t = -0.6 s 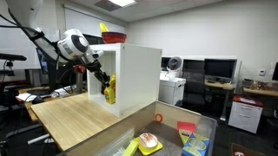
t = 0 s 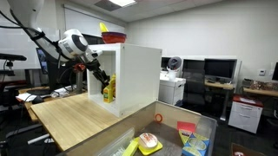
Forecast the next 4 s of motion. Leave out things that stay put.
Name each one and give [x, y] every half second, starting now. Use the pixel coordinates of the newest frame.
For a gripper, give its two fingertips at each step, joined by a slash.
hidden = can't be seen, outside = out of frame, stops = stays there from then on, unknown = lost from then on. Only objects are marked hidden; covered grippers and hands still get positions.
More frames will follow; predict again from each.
gripper: [108, 85]/[105, 85] [109, 84]/[104, 83] [106, 88]/[100, 86] [101, 92]/[95, 90] [88, 100]/[80, 98] [79, 106]/[70, 102] [75, 108]/[66, 103] [86, 81]/[76, 80] [76, 78]/[65, 78]

